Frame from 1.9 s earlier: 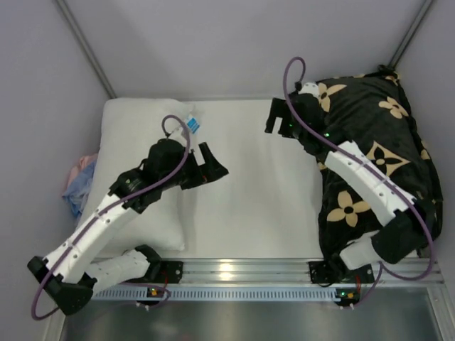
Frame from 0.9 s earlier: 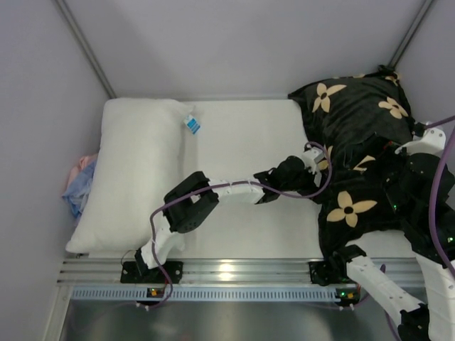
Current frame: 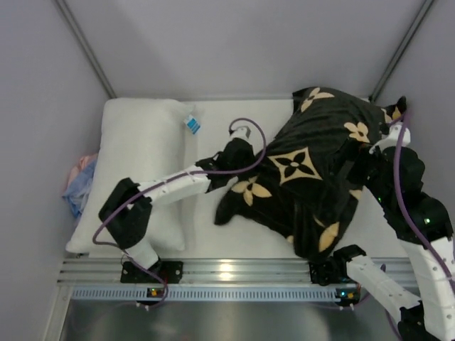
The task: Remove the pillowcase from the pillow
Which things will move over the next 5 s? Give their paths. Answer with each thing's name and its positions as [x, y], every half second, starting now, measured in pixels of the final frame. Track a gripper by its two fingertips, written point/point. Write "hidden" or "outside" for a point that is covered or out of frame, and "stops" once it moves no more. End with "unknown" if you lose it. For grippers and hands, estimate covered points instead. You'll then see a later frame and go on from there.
black floral pillowcase: [314, 168] [285, 171] [286, 171] [286, 171] [286, 171] [290, 170] [293, 171] [293, 171] [293, 172] [292, 169] [283, 170]
robot's left gripper: [259, 168]/[259, 168] [200, 161]/[224, 156] [213, 218]/[228, 214] [237, 223]/[250, 221] [237, 227]/[241, 226] [236, 228]/[236, 228] [256, 193]/[277, 192] [258, 190]/[280, 190] [271, 193]/[271, 193] [226, 201]/[226, 201] [216, 228]/[216, 228]
robot's right gripper: [328, 155]/[358, 161] [295, 172]/[319, 172] [264, 203]/[285, 196] [250, 211]/[273, 199] [265, 193]/[267, 192] [302, 165]/[302, 165] [292, 175]/[293, 175] [295, 175]/[295, 175] [293, 176]/[294, 176] [291, 177]/[292, 177] [289, 179]/[289, 179]

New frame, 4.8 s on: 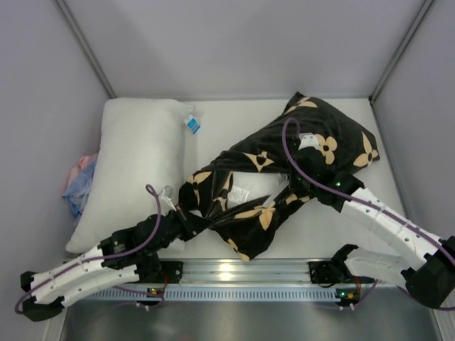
black floral pillowcase: [282, 170] [283, 170] [285, 170] [286, 170] [286, 170] [285, 171] [281, 174] [278, 178] stops
white inner pillow: [287, 165] [287, 165] [287, 165] [287, 165] [287, 165] [286, 166] [284, 168] [281, 172] stops
robot's left gripper: [211, 221]/[211, 221] [221, 231]/[221, 231] [221, 232]/[232, 229] [233, 202]/[250, 204] [247, 200]/[267, 209] [261, 223]/[265, 225] [275, 252]/[275, 252] [277, 255]/[277, 255] [270, 253]/[270, 253] [245, 249]/[258, 255] [220, 231]/[237, 234]
robot's right gripper: [291, 176]/[291, 176] [286, 183]/[287, 183] [285, 185]/[286, 185] [285, 186]/[286, 186] [286, 186]/[287, 186] [287, 186]/[287, 186] [287, 191]/[288, 191] [288, 195]/[289, 195] [263, 208]/[285, 196] [255, 230]/[274, 214] [252, 230]/[269, 214]

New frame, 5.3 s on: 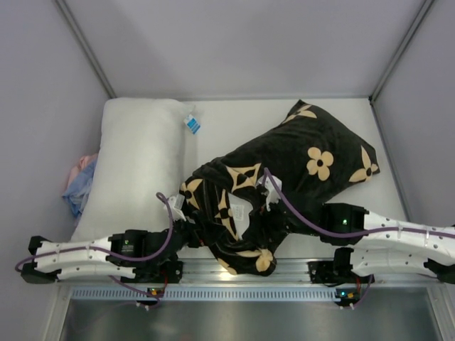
black floral pillowcase: [277, 179] [277, 179] [277, 179] [277, 179] [277, 180] [276, 180] [276, 180] [276, 181] [274, 178] [270, 174] [270, 172]
robot's left gripper: [206, 227]/[224, 226] [210, 228]/[229, 228] [222, 227]/[223, 227] [220, 234]/[221, 233] [227, 237]/[228, 237] [225, 238]/[225, 238] [227, 239]/[227, 239] [227, 239]/[228, 239] [232, 236]/[232, 236] [249, 230]/[249, 230] [267, 244]/[267, 244]
robot's right gripper: [243, 236]/[257, 221] [231, 233]/[241, 224] [236, 233]/[245, 225] [238, 224]/[249, 217] [233, 232]/[256, 216] [236, 230]/[259, 215] [233, 225]/[256, 212] [243, 221]/[246, 219] [238, 210]/[240, 209] [238, 202]/[241, 201] [241, 199]/[243, 199]

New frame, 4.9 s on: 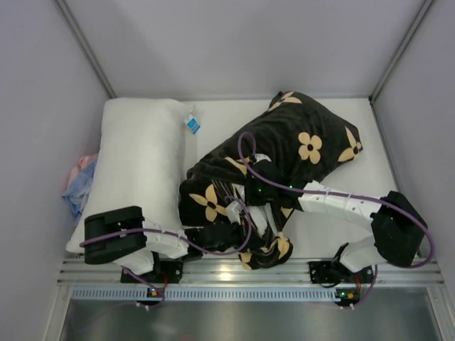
robot's left gripper: [267, 244]/[267, 244] [253, 234]/[253, 234] [221, 233]/[221, 233] [225, 234]/[225, 234] [225, 235]/[225, 235] [225, 235]/[226, 235] [226, 235]/[226, 235] [225, 236]/[226, 236] [227, 236]/[227, 236] [225, 237]/[226, 237] [229, 233]/[229, 232]
robot's right gripper: [241, 199]/[243, 199] [254, 189]/[256, 189] [273, 176]/[273, 176] [247, 240]/[255, 229] [224, 244]/[241, 233] [222, 235]/[241, 229] [228, 234]/[248, 230] [225, 234]/[240, 231] [224, 231]/[233, 228] [229, 226]/[229, 226] [251, 211]/[252, 211]

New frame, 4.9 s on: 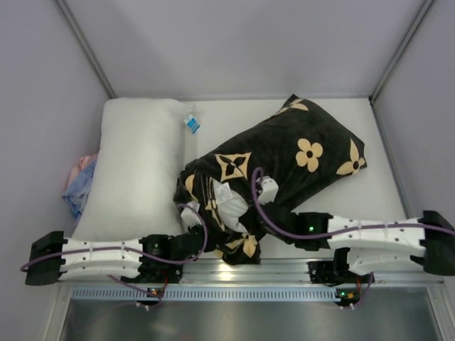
black floral pillowcase: [269, 171] [275, 177] [285, 181] [286, 182] [287, 177] [287, 177] [286, 184] stops
white inner pillow: [272, 168] [282, 171] [291, 173] [292, 173] [294, 168] [293, 169] [290, 177] stops
robot's left gripper: [227, 235]/[227, 235] [231, 234]/[233, 233] [222, 230]/[243, 230] [216, 212]/[239, 210] [222, 215]/[222, 215] [224, 216]/[224, 216] [210, 225]/[210, 225] [214, 224]/[214, 224] [213, 225]/[213, 225] [212, 228]/[212, 228] [215, 225]/[215, 225]
robot's right gripper: [240, 217]/[241, 217] [270, 216]/[270, 216] [282, 221]/[283, 220] [283, 223]/[284, 223] [293, 216]/[294, 216] [323, 195]/[323, 195] [356, 176]/[356, 176] [230, 250]/[246, 226] [227, 240]/[243, 216] [230, 223]/[248, 206] [243, 223]/[258, 210]

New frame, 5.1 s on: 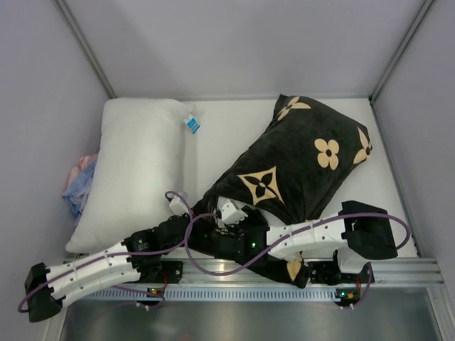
black floral pillowcase: [289, 184] [292, 183] [303, 172] [302, 173] [291, 169] [286, 168] [285, 167] [285, 167] [286, 166] [283, 162] [279, 155]
white inner pillow: [294, 176] [299, 175] [311, 166] [305, 167] [292, 164] [285, 162] [285, 162] [285, 162] [285, 161] [278, 161] [266, 166]
robot's left gripper: [215, 225]/[215, 225] [215, 222]/[215, 222] [219, 209]/[219, 209] [228, 214]/[240, 212] [199, 214]/[216, 209] [220, 232]/[237, 231] [246, 232]/[262, 231] [252, 227]/[268, 227] [263, 220]/[263, 220] [257, 215]/[257, 215] [225, 227]/[225, 227]
robot's right gripper: [249, 216]/[257, 210] [265, 204]/[266, 203] [291, 192]/[293, 192] [275, 200]/[276, 199] [246, 184]/[247, 184] [238, 178]/[256, 165] [266, 208]/[284, 196] [272, 209]/[291, 198] [272, 221]/[287, 215] [273, 213]/[274, 213] [283, 195]/[287, 195]

